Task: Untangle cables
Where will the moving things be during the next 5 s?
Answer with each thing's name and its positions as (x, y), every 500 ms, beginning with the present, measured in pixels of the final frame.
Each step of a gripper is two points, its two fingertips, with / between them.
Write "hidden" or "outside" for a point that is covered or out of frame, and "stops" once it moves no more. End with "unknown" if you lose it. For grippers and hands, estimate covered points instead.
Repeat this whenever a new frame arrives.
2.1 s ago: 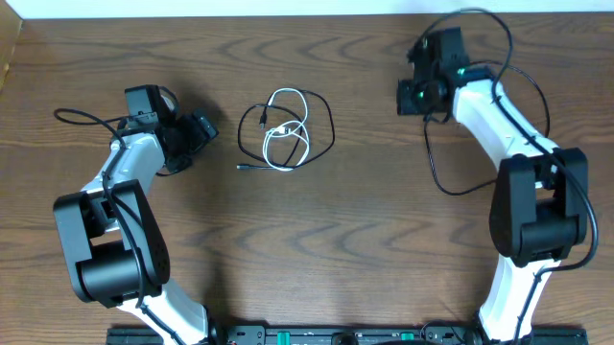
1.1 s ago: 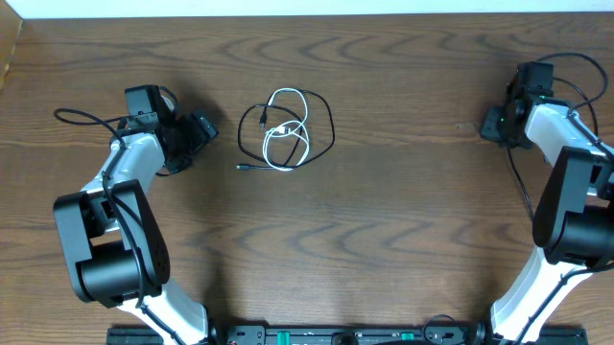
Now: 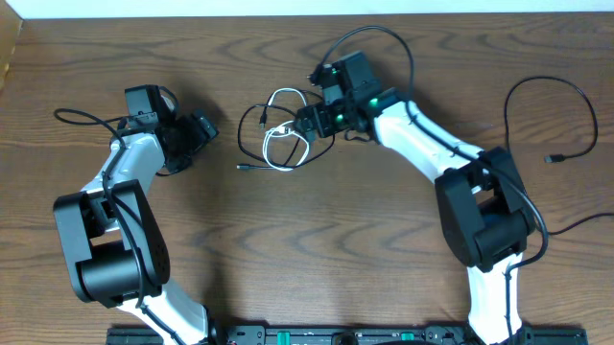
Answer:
white cable: (286, 130) (281, 131) (278, 132) (277, 132) (277, 133) (273, 136) (257, 147) (265, 153) (273, 150) (276, 98) (283, 89)
short black cable: (286, 131) (285, 131) (284, 132) (284, 132) (284, 132) (283, 135) (283, 150) (294, 164) (296, 172) (297, 163) (296, 155)
robot's left gripper: (187, 151)/(214, 127) (187, 151)/(214, 127) (187, 151)/(214, 127) (187, 151)/(214, 127) (187, 151)/(214, 127) (187, 151)/(214, 127) (204, 136)/(230, 115) (208, 135)/(233, 115) stops
robot's right gripper: (294, 124)/(326, 113) (261, 151)/(288, 136) (262, 157)/(269, 151) (269, 151)/(272, 147) (267, 172)/(276, 159) (270, 166)/(270, 166) (241, 151)/(241, 151) (236, 122)/(236, 122) (246, 101)/(246, 101) (275, 31)/(275, 31) (297, 20)/(297, 20)

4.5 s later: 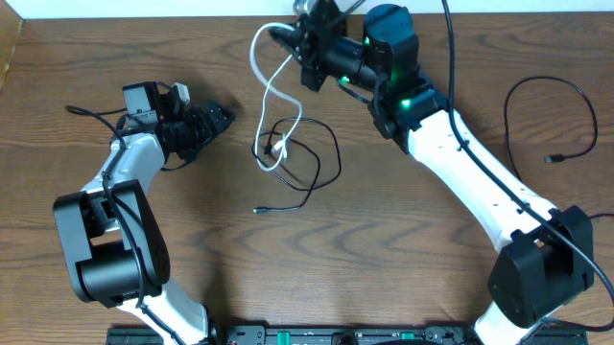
white cable: (276, 98) (283, 89) (290, 81) (290, 81) (289, 80) (275, 79) (275, 79) (274, 79) (273, 75) (272, 69) (271, 69)
short black cable: (297, 163) (296, 155) (295, 149) (295, 149) (295, 149) (295, 149) (295, 149) (295, 149) (290, 146) (284, 142) (275, 137)
robot's left gripper: (208, 135)/(233, 115) (209, 135)/(234, 112) (214, 133)/(237, 110) (215, 132)/(236, 111) (231, 130)/(254, 111) (251, 126)/(261, 120) (248, 128)/(264, 118) (235, 124)/(254, 110) (271, 127)/(283, 123) (263, 125)/(265, 125) (245, 125)/(246, 124)
robot's right gripper: (275, 31)/(275, 31) (297, 20)/(297, 20) (297, 21)/(297, 21) (297, 20)/(297, 20) (291, 19)/(291, 19) (268, 15)/(268, 15) (267, 11)/(267, 11) (263, 20)/(263, 20) (262, 14)/(262, 14) outside outside

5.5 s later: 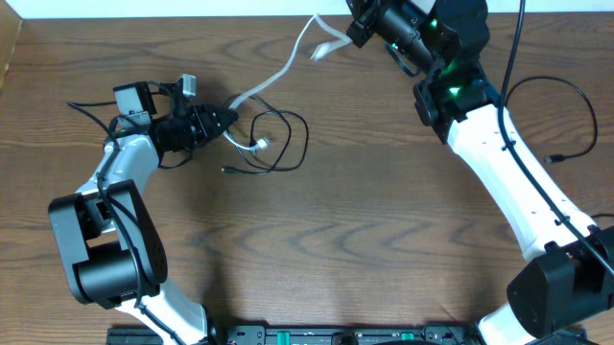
white cable: (281, 79) (318, 86) (351, 46) (420, 63) (489, 79) (495, 92) (486, 102) stops
robot's left gripper: (229, 119)/(237, 114) (215, 131)/(236, 116) (206, 136)/(229, 117) (206, 136)/(229, 118) (206, 136)/(229, 118) (206, 136)/(229, 118) (206, 136)/(229, 118) (211, 133)/(224, 122) (230, 126)/(231, 126) (242, 139)/(247, 137) (268, 148)/(299, 152)
robot's right gripper: outside outside outside outside (578, 4)/(578, 4) (556, 36)/(556, 36) (521, 38)/(560, 65) (478, 45)/(511, 66) (403, 78)/(404, 79) (368, 101)/(398, 104) (402, 110)/(444, 116)

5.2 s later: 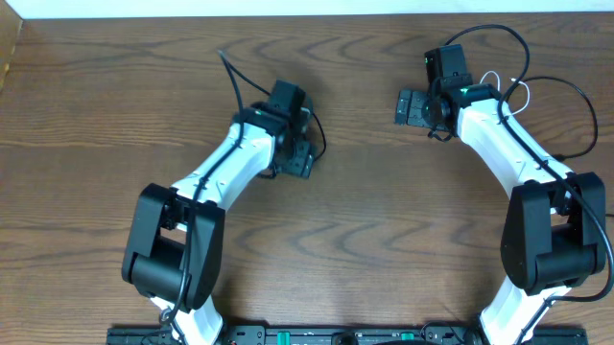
short black cable: (279, 142) (278, 145) (279, 149) (294, 156) (301, 158) (313, 154) (374, 140) (435, 125) (471, 117) stops
robot's left gripper: (275, 156)/(306, 166) (285, 160)/(310, 173) (306, 163)/(307, 164) (315, 137)/(316, 137) (317, 140)/(319, 141) (319, 146)/(321, 147) (278, 139)/(306, 151) (271, 138)/(300, 149) (262, 132)/(296, 140) (213, 145)/(251, 129) (213, 149)/(254, 132)
robot's right gripper: (402, 109)/(445, 116) (402, 110)/(445, 116) (404, 112)/(429, 116) (360, 103)/(382, 109) (328, 102)/(344, 113) (310, 116)/(313, 117) (349, 87)/(349, 87) (470, 20)/(470, 20) (430, 55)/(475, 61) (383, 113)/(419, 111) (379, 121)/(417, 119)

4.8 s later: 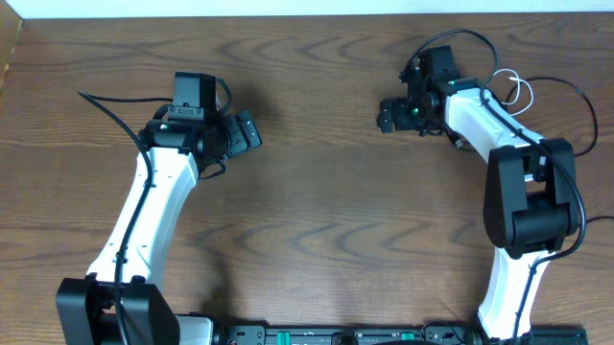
robot's left gripper: (213, 149)/(254, 132) (213, 149)/(254, 132) (213, 149)/(254, 132) (213, 149)/(254, 132) (213, 150)/(254, 132) (213, 150)/(254, 132) (213, 150)/(254, 132) (213, 150)/(254, 132) (213, 150)/(254, 132) (211, 149)/(253, 134) (209, 174)/(252, 171)
robot's right gripper: (379, 121)/(417, 119) (379, 121)/(417, 119) (379, 122)/(417, 120) (385, 76)/(436, 57) (447, 153)/(511, 136) (447, 176)/(509, 163) (437, 199)/(490, 188) (455, 192)/(508, 190) stops

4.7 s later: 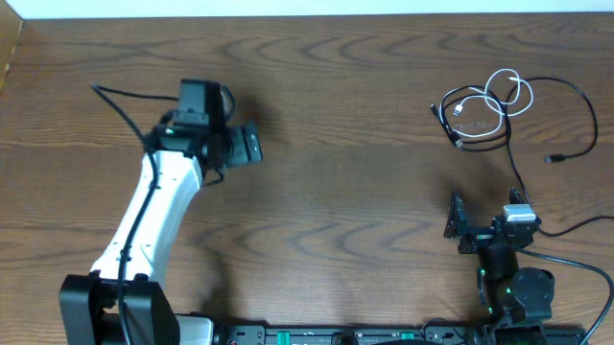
robot's left gripper: (212, 156)/(256, 149) (208, 187)/(250, 183) (207, 215)/(248, 211) (203, 224)/(245, 221) (190, 207)/(235, 202) (181, 196)/(229, 192) stops

